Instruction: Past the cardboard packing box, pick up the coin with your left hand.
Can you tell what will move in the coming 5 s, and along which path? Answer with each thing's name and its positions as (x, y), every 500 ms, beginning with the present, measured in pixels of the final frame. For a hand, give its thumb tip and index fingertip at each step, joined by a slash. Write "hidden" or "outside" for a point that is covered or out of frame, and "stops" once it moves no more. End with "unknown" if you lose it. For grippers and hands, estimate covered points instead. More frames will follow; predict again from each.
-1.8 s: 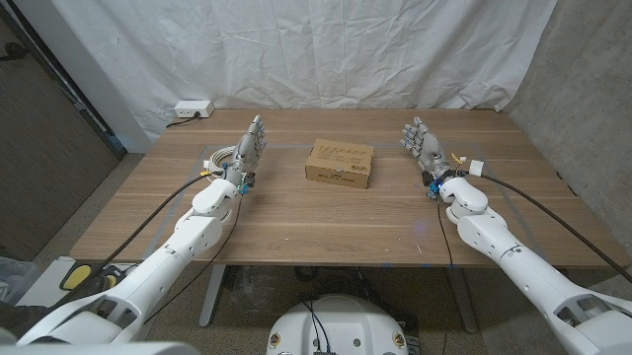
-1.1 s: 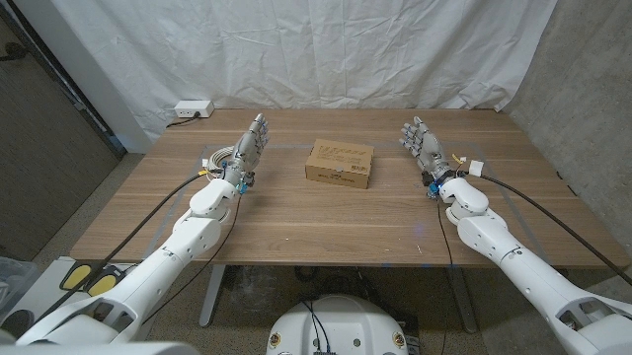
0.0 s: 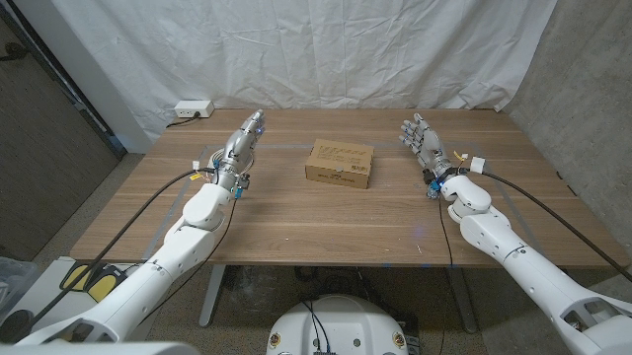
left hand: (261, 111)/(263, 115) (262, 114)/(261, 110) (268, 119)/(267, 107) (272, 123)/(270, 109) (277, 126)/(274, 111) (281, 129)/(278, 113) (285, 134)/(281, 117) (289, 137)/(284, 121) (291, 140)/(286, 123) (292, 144)/(288, 126) (295, 148)/(291, 129)

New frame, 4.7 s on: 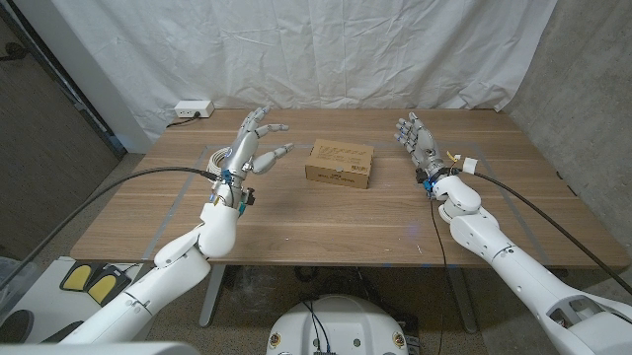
left hand: (292, 146)/(288, 127) (297, 150)/(293, 130) (301, 153)/(298, 134) (305, 157)/(303, 137) (307, 160)/(307, 140) (310, 163)/(311, 144) (315, 166)/(316, 148) (321, 170)/(324, 152) (327, 173)/(331, 155) (333, 173)/(338, 156) (336, 173)/(341, 156)
right hand: (411, 113)/(400, 120) (412, 111)/(401, 118) (414, 109)/(402, 115) (416, 106)/(403, 112) (421, 105)/(407, 111) (426, 105)/(411, 111) (431, 106)/(416, 112) (437, 107)/(422, 114) (443, 108)/(428, 115) (450, 108)/(434, 115) (455, 109)/(437, 116)

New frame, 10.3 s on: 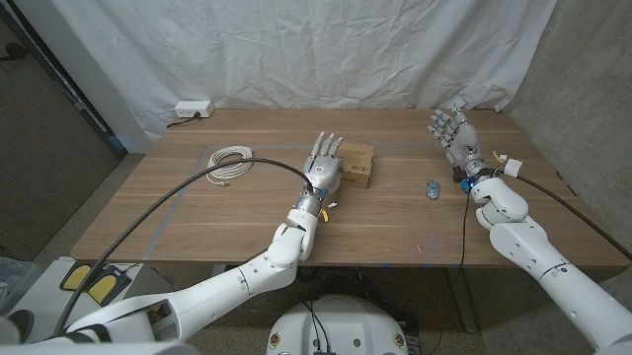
left hand: (341, 174)/(342, 162) (341, 174)/(342, 162) (341, 173)/(342, 162) (341, 173)/(342, 162) (341, 172)/(342, 162) (341, 171)/(342, 162) (340, 169)/(341, 161) (340, 167)/(341, 160) (339, 166)/(340, 159) (338, 164)/(339, 157) (335, 161)/(336, 155)

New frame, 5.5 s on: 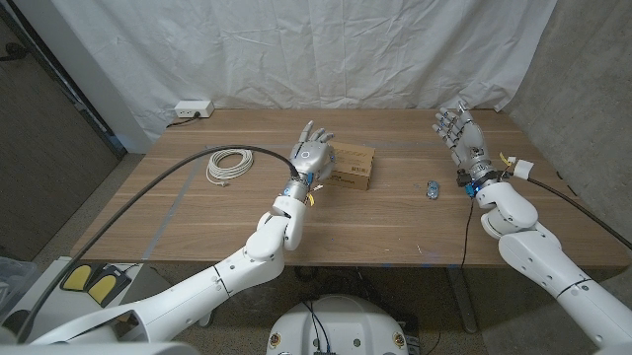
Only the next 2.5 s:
left hand: (333, 159)/(334, 153) (333, 154)/(334, 148) (334, 146)/(335, 140) (336, 135)/(337, 129) (338, 122)/(338, 116) (339, 114)/(339, 107)

